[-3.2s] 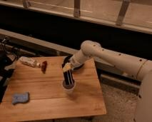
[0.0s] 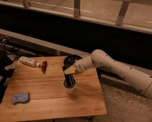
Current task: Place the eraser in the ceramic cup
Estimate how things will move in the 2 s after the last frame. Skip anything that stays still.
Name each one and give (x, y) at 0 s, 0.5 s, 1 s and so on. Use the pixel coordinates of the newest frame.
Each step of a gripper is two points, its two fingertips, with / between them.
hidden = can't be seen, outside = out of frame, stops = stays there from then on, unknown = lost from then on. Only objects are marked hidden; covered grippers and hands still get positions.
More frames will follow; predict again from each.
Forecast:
black eraser with white stripes: (69, 76) (68, 76) (68, 79) (69, 82) (70, 85)
robot's right gripper: (65, 72)/(67, 70) (64, 72)/(67, 69) (62, 74)/(68, 66) (63, 75)/(69, 66) (62, 73)/(67, 67)

